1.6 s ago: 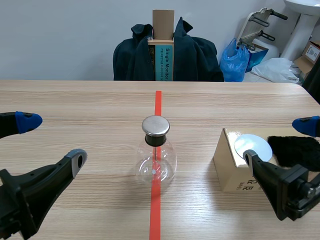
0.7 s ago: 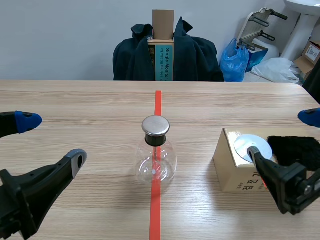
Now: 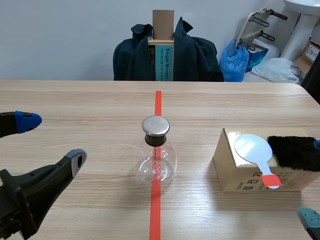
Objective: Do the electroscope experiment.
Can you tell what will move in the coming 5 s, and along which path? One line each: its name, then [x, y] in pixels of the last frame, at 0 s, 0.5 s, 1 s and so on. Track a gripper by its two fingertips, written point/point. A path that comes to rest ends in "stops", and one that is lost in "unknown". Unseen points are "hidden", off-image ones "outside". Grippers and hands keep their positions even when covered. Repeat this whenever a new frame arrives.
white round paddle with red-taped handle: [257, 157] [257, 157] [257, 157] [258, 158] [263, 163] [268, 168] hidden hidden hidden hidden [229, 34]
robot's left gripper: [41, 124]/[80, 151] [41, 124]/[81, 151] [41, 124]/[81, 151] [41, 124]/[81, 151] [41, 124]/[81, 151] [42, 125]/[82, 155] [44, 132]/[81, 162] [53, 156]/[53, 156] [90, 170]/[90, 170] [132, 174]/[132, 174] [129, 170]/[129, 170]
robot's right gripper: [304, 208]/outside [283, 186]/[302, 143] [260, 193]/[273, 151] [262, 190]/[275, 153] [269, 171]/[270, 171] [278, 166]/[278, 166] outside outside outside outside [240, 61]/[241, 60]

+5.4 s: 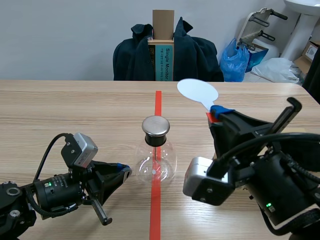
white round paddle with red-taped handle: [200, 95] [200, 111] [185, 117] [170, 120] [178, 116] [187, 113] [193, 110] [192, 110] [181, 115] [170, 120] [177, 117]
robot's right gripper: [214, 111]/[214, 110] [216, 132]/[216, 131] [198, 129]/[198, 128] [181, 139]/[182, 138] [178, 142]/[178, 142] [194, 131]/[194, 130] [212, 120]/[212, 119] [203, 123]/[203, 122] [185, 133]/[185, 133] [180, 137]/[180, 136] [191, 129]/[191, 129]

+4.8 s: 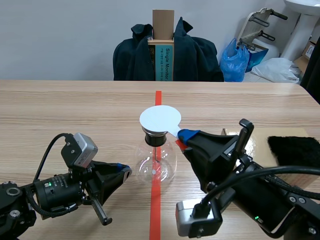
white round paddle with red-taped handle: [163, 123] [197, 107] [241, 113] [302, 94] hidden hidden hidden [316, 133] [306, 163] [299, 165] [306, 164]
robot's left gripper: [129, 170]/[129, 170] [129, 170]/[129, 170] [129, 170]/[129, 170] [129, 170]/[129, 170] [118, 170]/[118, 170] [50, 160]/[70, 208] [47, 157]/[68, 204] [47, 158]/[68, 205] [47, 158]/[68, 206] [47, 158]/[68, 207] [48, 159]/[69, 209]
robot's right gripper: [182, 135]/[182, 135] [211, 120]/[211, 119] [255, 127]/[256, 126] outside outside outside outside outside outside [318, 186]/[318, 186] outside

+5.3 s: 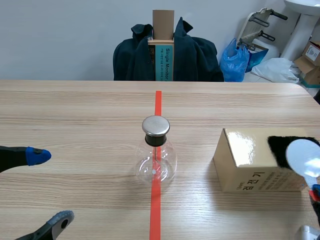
white round paddle with red-taped handle: [307, 164] [313, 161] [315, 160] [302, 160] [307, 156] hidden hidden hidden hidden hidden [205, 91]
robot's left gripper: [48, 159]/[69, 209] [48, 159]/[69, 209] [48, 159]/[69, 209] [48, 159]/[69, 209] [48, 159]/[69, 209] [49, 161]/[69, 212] [64, 177]/[67, 182] [97, 168]/[97, 168] [125, 164]/[125, 164] stops
robot's right gripper: [319, 190]/[319, 189] [315, 185]/[315, 185] outside [314, 184]/[315, 183] outside outside outside outside outside outside [212, 98]/[213, 97]

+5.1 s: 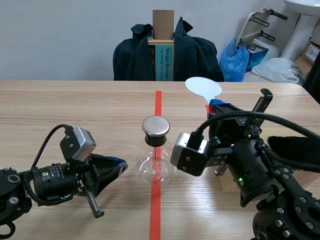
white round paddle with red-taped handle: [205, 91] [194, 108] [175, 109] [158, 120] [162, 122] [183, 116] [184, 117] [168, 122] [172, 121] [176, 119] [192, 116]
robot's right gripper: [212, 104]/[212, 103] [203, 120]/[204, 120] [185, 123]/[185, 122] [172, 134]/[172, 133] [171, 138]/[171, 138] [200, 127]/[200, 127] [204, 129]/[204, 128] [181, 136]/[182, 135] [173, 141]/[173, 140] [181, 136]/[181, 135] [210, 126]/[210, 125]

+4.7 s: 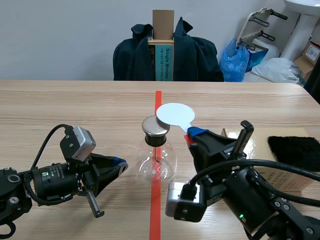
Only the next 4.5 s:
white round paddle with red-taped handle: [178, 119] [201, 114] [194, 115] [180, 117] [175, 119] [171, 121] [171, 121] [174, 120] [194, 115] [210, 112]
robot's right gripper: [191, 131]/[192, 131] [218, 125]/[219, 124] [204, 127]/[204, 127] [187, 133]/[187, 133] [185, 134]/[185, 133] [185, 134]/[185, 133] [184, 135]/[184, 134] [183, 135]/[183, 134] [207, 127]/[207, 126] [218, 125]/[218, 124]

